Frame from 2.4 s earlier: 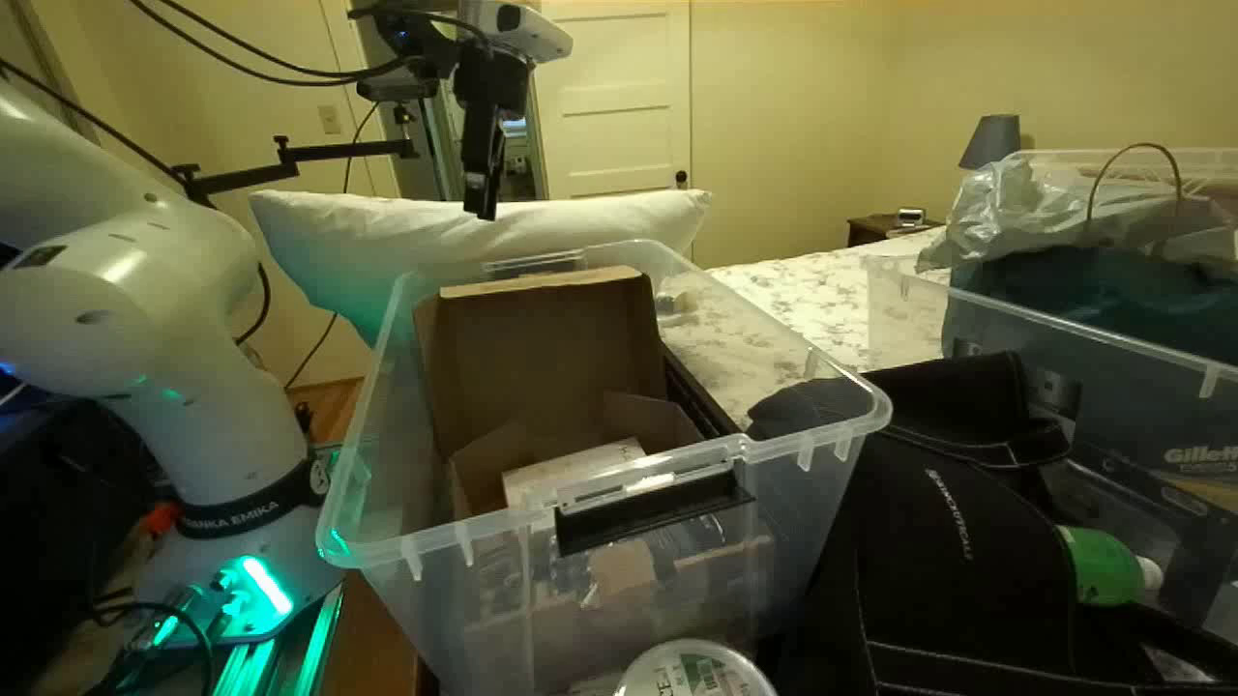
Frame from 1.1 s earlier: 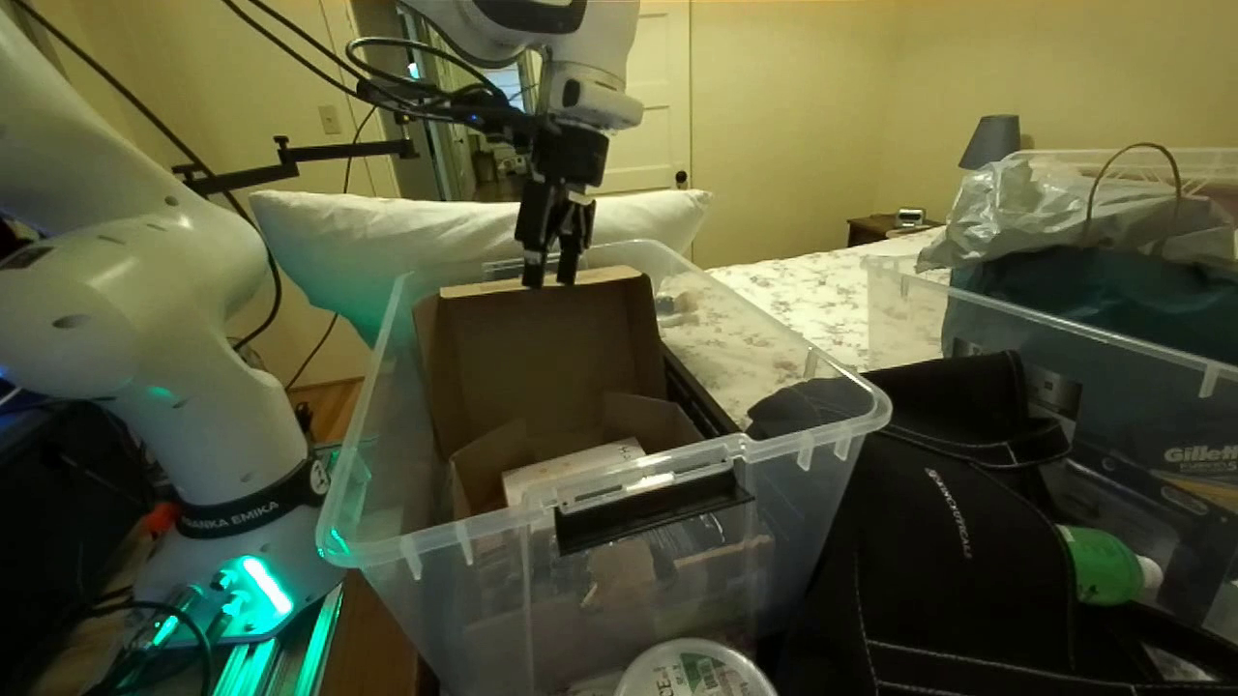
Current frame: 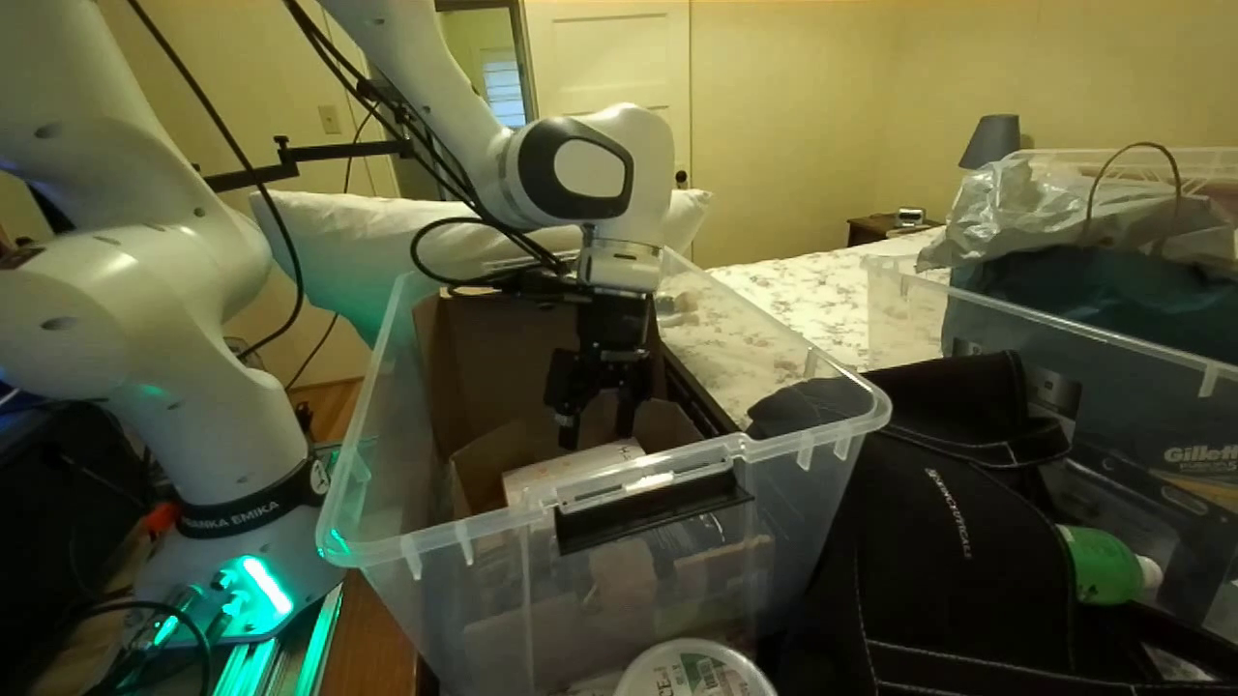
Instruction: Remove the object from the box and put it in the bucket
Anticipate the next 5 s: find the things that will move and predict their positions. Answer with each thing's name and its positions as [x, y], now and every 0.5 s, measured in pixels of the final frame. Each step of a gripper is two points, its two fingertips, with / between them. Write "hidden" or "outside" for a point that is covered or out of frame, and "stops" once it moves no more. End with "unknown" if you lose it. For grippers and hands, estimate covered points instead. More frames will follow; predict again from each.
gripper: [571, 448]/[622, 437] [588, 448]/[638, 434] [622, 468]/[666, 443] [641, 505]/[678, 472] [653, 511]/[681, 482] [658, 523]/[679, 498] [651, 531]/[681, 495] [649, 536]/[679, 500] [654, 537]/[676, 514] [661, 537]/[681, 524] [653, 517]/[662, 514]

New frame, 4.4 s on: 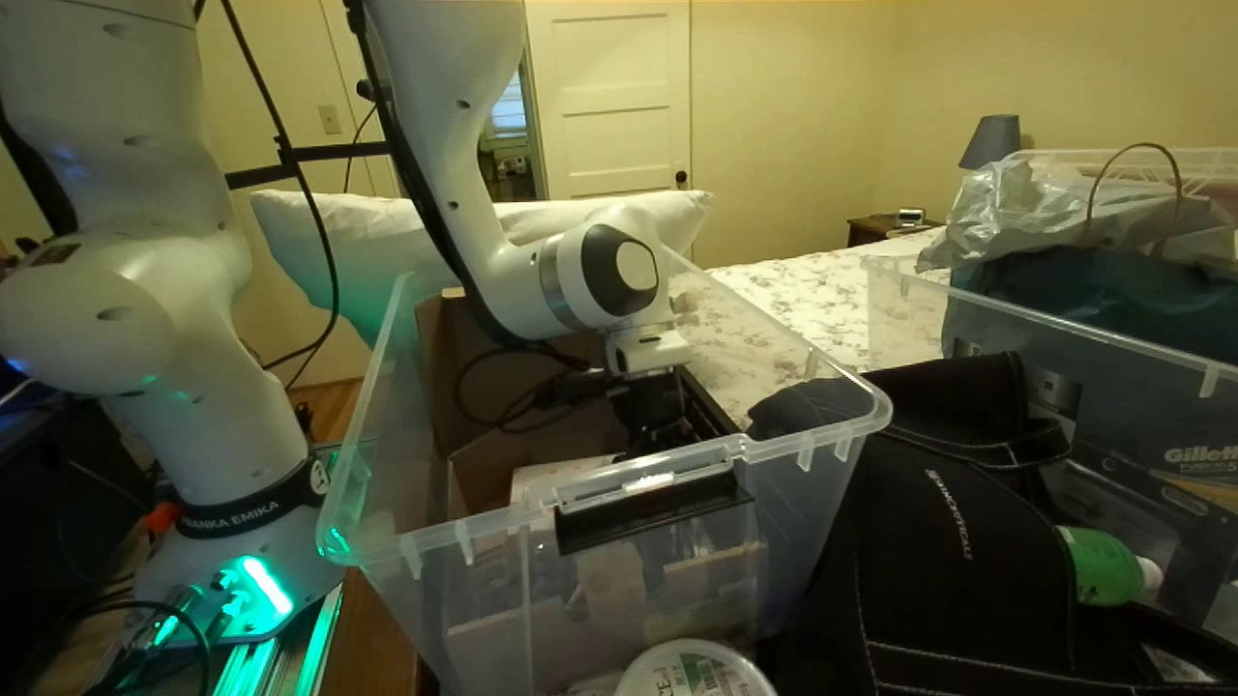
black and white packaged item: [627, 536] [619, 532] [615, 524] [606, 503] [598, 451] [614, 417] [623, 402] [637, 404] [650, 407] [670, 407] [702, 405]
gripper: [663, 537]/[681, 522] [658, 521]/[669, 516] [624, 503]/[635, 501] [615, 475]/[616, 475] [599, 405]/[601, 405] [610, 352]/[611, 352] [613, 351]/[614, 351] [623, 354]/[624, 354] [638, 351]/[640, 350] [639, 370]/[641, 369] [654, 397]/[656, 396]

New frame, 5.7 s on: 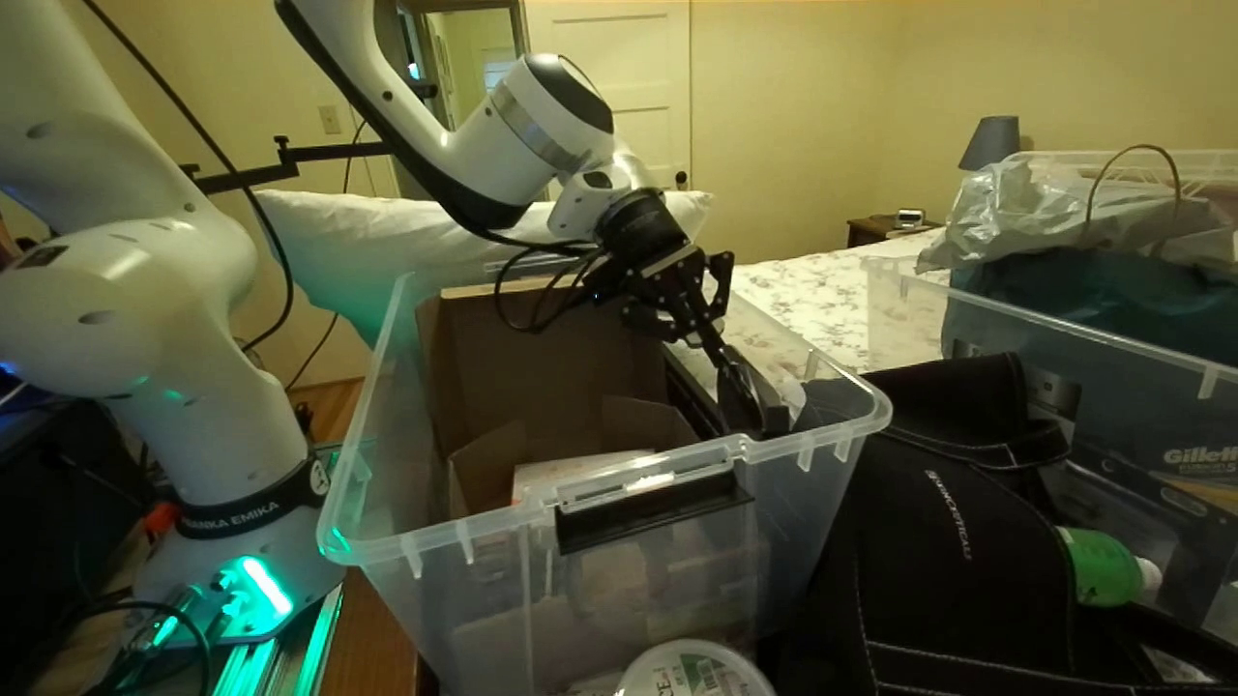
black and white packaged item: [749, 402] [739, 426] [733, 433] [721, 451] [714, 462] hidden hidden hidden hidden hidden hidden
gripper: [724, 358]/[726, 357] [706, 388]/[707, 388] [689, 398]/[691, 397] [675, 412]/[677, 411] [672, 416]/[679, 413] [653, 414]/[700, 393] [638, 317]/[704, 286] [617, 207]/[666, 177] [551, 172]/[587, 143] [464, 189]/[495, 173] [425, 185]/[455, 181]

